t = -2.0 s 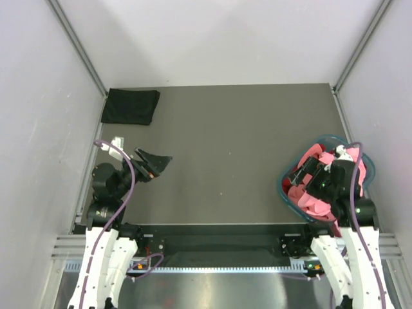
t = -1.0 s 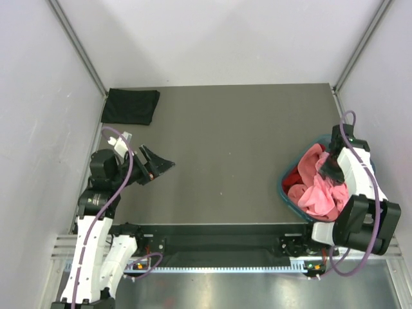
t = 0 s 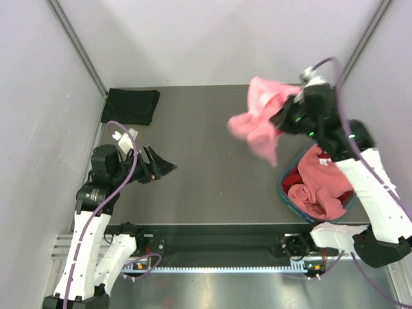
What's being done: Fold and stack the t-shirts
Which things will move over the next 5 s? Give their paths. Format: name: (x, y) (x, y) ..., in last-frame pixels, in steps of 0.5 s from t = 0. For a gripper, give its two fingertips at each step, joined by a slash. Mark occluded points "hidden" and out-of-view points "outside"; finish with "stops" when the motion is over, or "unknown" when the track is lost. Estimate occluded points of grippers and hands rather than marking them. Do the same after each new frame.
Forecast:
light pink t-shirt: (267, 117) (227, 173) (221, 181) (221, 181) (221, 179) (218, 173) (204, 181) (204, 181) (204, 181) (207, 179) (212, 175)
robot's left gripper: (165, 170)/(176, 166) (166, 173)/(176, 168) (195, 182)/(207, 180) (204, 185)/(211, 184) (205, 183)/(205, 183) (194, 159)/(194, 159) (162, 178)/(177, 175) (204, 167)/(218, 167) (205, 180)/(213, 180) (205, 178)/(205, 178) (192, 152)/(192, 152)
robot's right gripper: (271, 120)/(272, 120) (234, 174)/(254, 174) (241, 178)/(251, 178) (234, 183)/(241, 182) (238, 181)/(238, 181) (236, 150)/(239, 150) (225, 165)/(232, 165) (231, 162)/(243, 162) (233, 172)/(242, 172) (235, 173)/(235, 173) (238, 150)/(238, 150)

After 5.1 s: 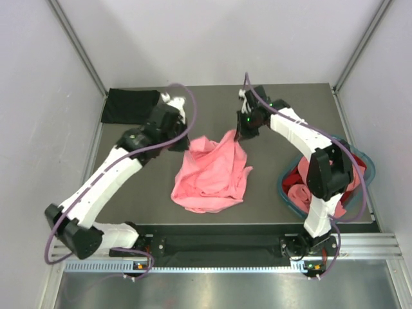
light pink t-shirt: (212, 174) (199, 120) (182, 108) (212, 144) stops
robot's left gripper: (189, 142)/(189, 142) (132, 74)/(132, 74) (175, 64)/(175, 64) (233, 145)/(241, 147) (185, 149)/(196, 148) (160, 169)/(167, 165) (162, 170)/(168, 166) (159, 170)/(168, 165) (146, 177)/(153, 171) (144, 199)/(150, 193) (144, 207)/(151, 200)
robot's right gripper: (237, 140)/(237, 140) (221, 50)/(221, 50) (229, 42)/(229, 42) (280, 121)/(285, 126) (258, 141)/(265, 142) (255, 178)/(259, 178) (256, 181)/(260, 181) (256, 182)/(257, 182) (263, 178)/(263, 178) stops

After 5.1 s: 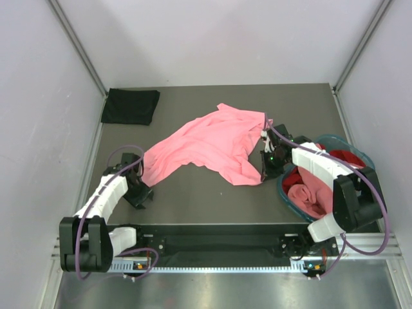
robot's left gripper: (144, 207)/(151, 200) (143, 180)/(149, 173) (143, 217)/(149, 210) (139, 187)/(145, 180) (135, 198)/(140, 190) (142, 193)/(148, 187) (150, 188)/(157, 182) (134, 192)/(139, 184) (152, 159)/(166, 152) (142, 181)/(152, 169) (140, 191)/(147, 182)

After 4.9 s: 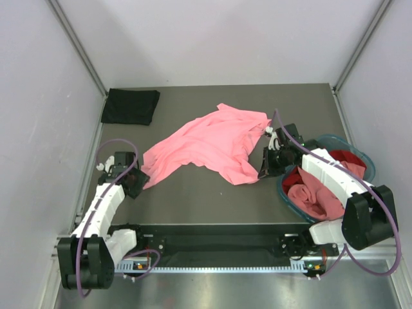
robot's left gripper: (140, 191)/(147, 181) (141, 198)/(148, 189) (140, 190)/(147, 181) (143, 185)/(150, 176) (145, 172)/(152, 164) (146, 175)/(153, 167) (145, 175)/(153, 167) (141, 176)/(150, 169) (134, 186)/(150, 172) (137, 206)/(154, 194) (139, 203)/(156, 192)
robot's right gripper: (260, 176)/(260, 176) (260, 176)/(260, 176) (260, 176)/(260, 176) (261, 177)/(261, 177) (261, 177)/(261, 177) (261, 178)/(261, 178) (261, 177)/(261, 177) (250, 144)/(250, 144) (239, 122)/(239, 122) (249, 134)/(249, 134) (250, 137)/(250, 137)

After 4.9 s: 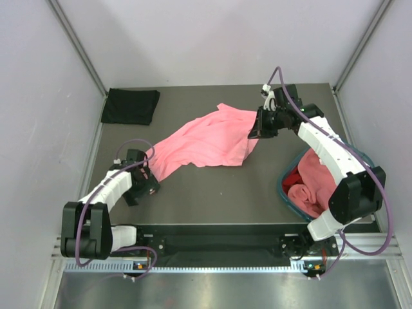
light pink t-shirt: (209, 142) (210, 142) (212, 141) (216, 133) (229, 115) (248, 114) (251, 166) (225, 159) (210, 144) (207, 140) (199, 109)
robot's left gripper: (138, 203)/(156, 192) (143, 190)/(158, 183) (146, 164)/(146, 164) (136, 135)/(136, 135) (133, 99)/(133, 99) (122, 99)/(122, 99) (106, 104)/(106, 104) (146, 117)/(146, 117) (139, 126)/(139, 126) (136, 114)/(136, 114) (113, 83)/(113, 83)
robot's right gripper: (250, 137)/(250, 137) (251, 142)/(251, 142) (253, 143)/(253, 143) (272, 122)/(272, 122) (319, 49)/(319, 49) (355, 41)/(355, 41) (367, 50)/(367, 50) (282, 65)/(282, 65) (267, 61)/(267, 61) (265, 69)/(265, 69) (269, 26)/(269, 26)

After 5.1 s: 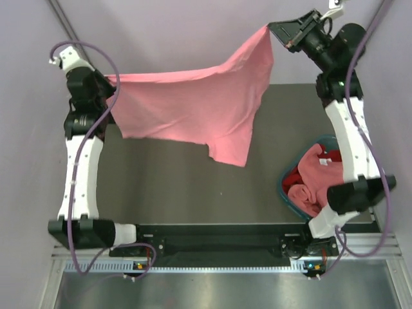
light pink t-shirt: (198, 104) (210, 113) (205, 154) (206, 169) (205, 163) (200, 150) (190, 121) (198, 130) (197, 158) (198, 160) (198, 156)
robot's left gripper: (107, 79)/(107, 79) (75, 88)/(75, 88) (90, 90)/(90, 90) (122, 123)/(122, 123) (132, 146)/(132, 146) (131, 124)/(131, 124) (96, 95)/(99, 93) (53, 110)/(53, 110) (83, 101)/(83, 101) (120, 113)/(120, 113) (133, 117)/(133, 117)
robot's right gripper: (270, 23)/(270, 23) (339, 47)/(339, 47) (306, 43)/(306, 43) (256, 74)/(256, 74) (249, 81)/(249, 81) (255, 67)/(255, 67) (275, 39)/(275, 39) (320, 59)/(320, 59) (288, 55)/(288, 55) (255, 73)/(255, 73) (252, 74)/(252, 74)

